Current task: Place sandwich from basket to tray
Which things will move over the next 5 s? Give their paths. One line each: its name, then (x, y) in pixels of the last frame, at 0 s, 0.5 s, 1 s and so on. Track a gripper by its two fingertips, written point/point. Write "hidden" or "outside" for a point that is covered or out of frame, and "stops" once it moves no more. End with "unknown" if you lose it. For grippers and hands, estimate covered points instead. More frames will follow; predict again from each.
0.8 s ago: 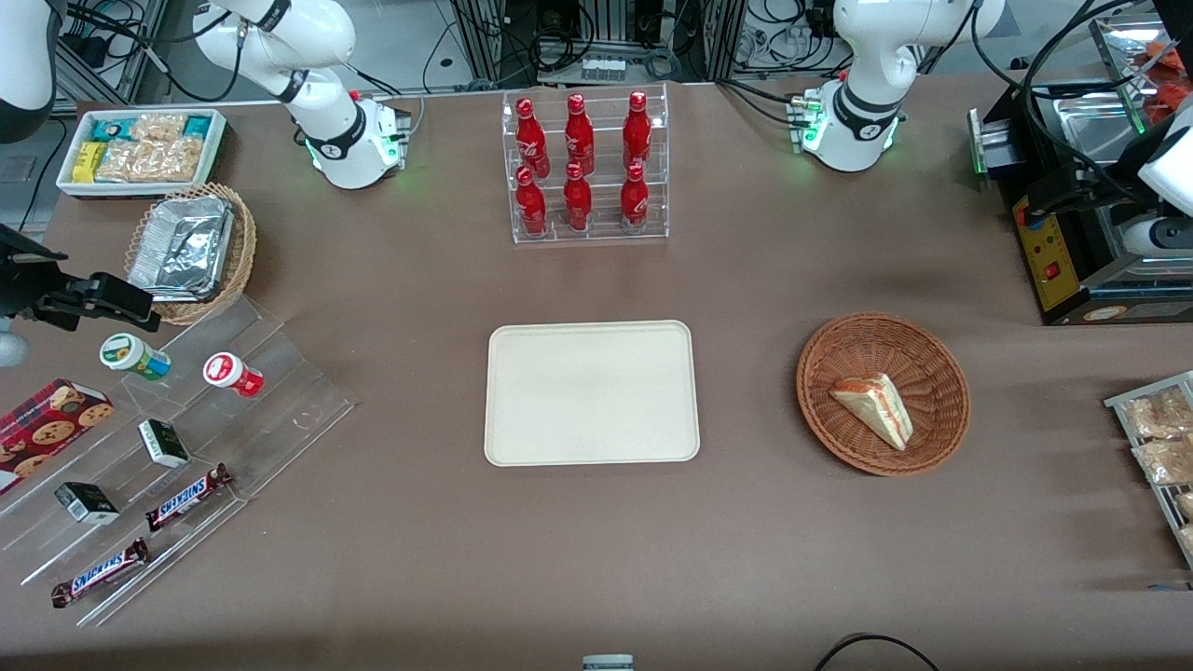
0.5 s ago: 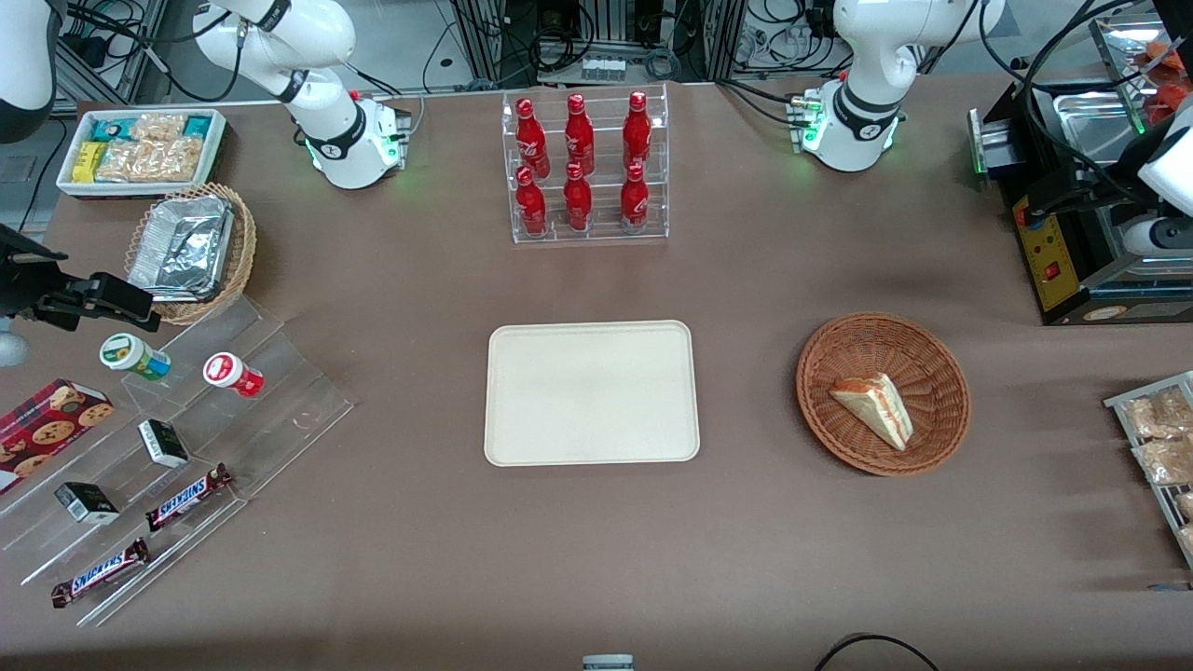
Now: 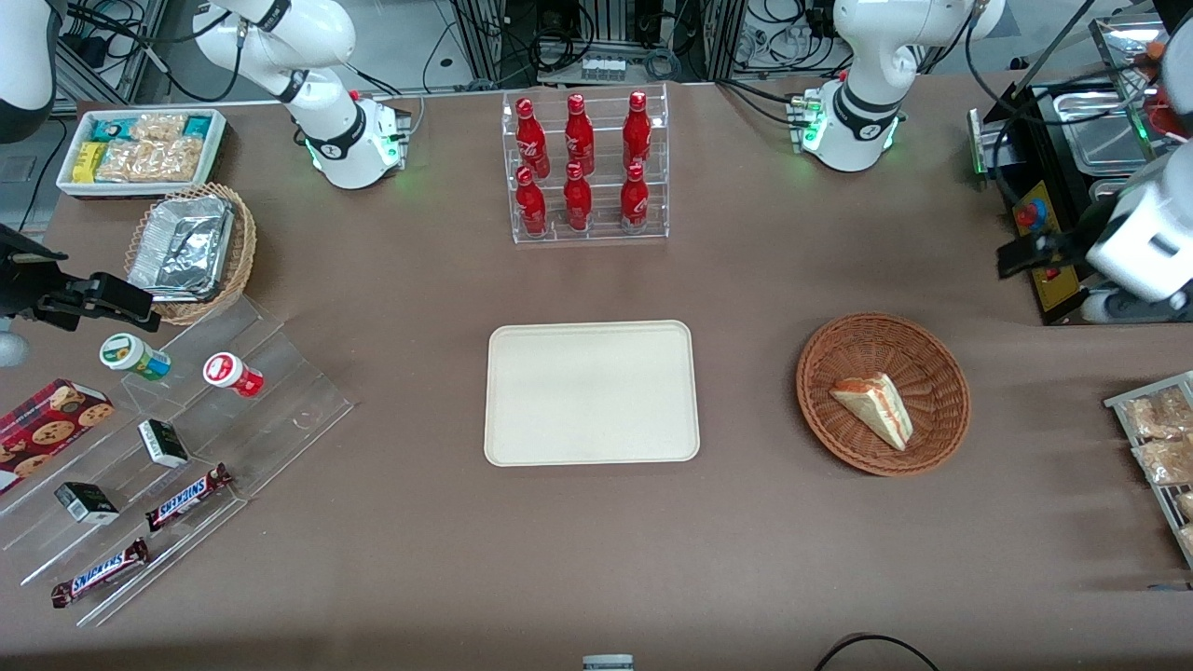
triangular sandwich: (876, 406) (876, 406) (876, 406) (876, 406) (876, 406) (879, 411) (841, 385) (789, 356) (686, 372) (611, 385) (592, 393)
gripper: (1004, 270)/(1080, 265) (948, 337)/(1013, 319) (895, 379)/(942, 348) (873, 397)/(910, 366) (864, 406)/(898, 376) (872, 406)/(884, 394) (884, 362)/(892, 357) (773, 319)/(783, 316) (657, 324)/(666, 322) (598, 350)/(606, 349) (583, 367)/(591, 367)

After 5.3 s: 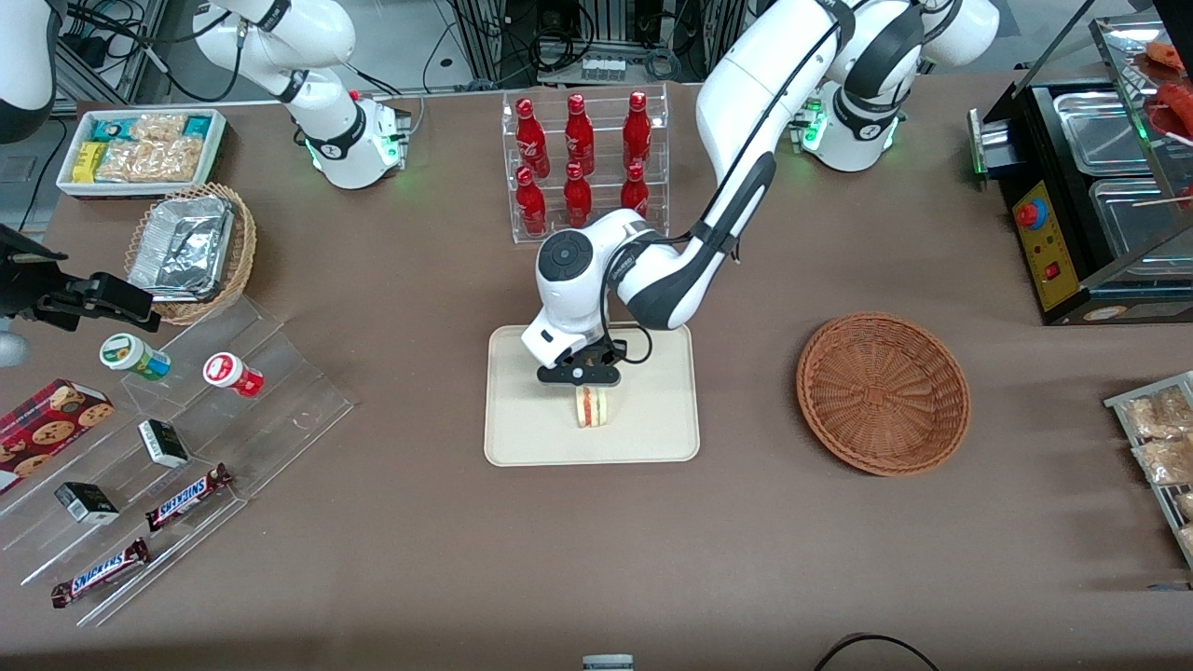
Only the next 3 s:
gripper: (586, 370)/(596, 370) (564, 373)/(603, 373) (606, 347)/(665, 338) (715, 338)/(780, 315) (831, 320)/(901, 294) (966, 270)/(1042, 252) (1016, 233)/(1089, 223)

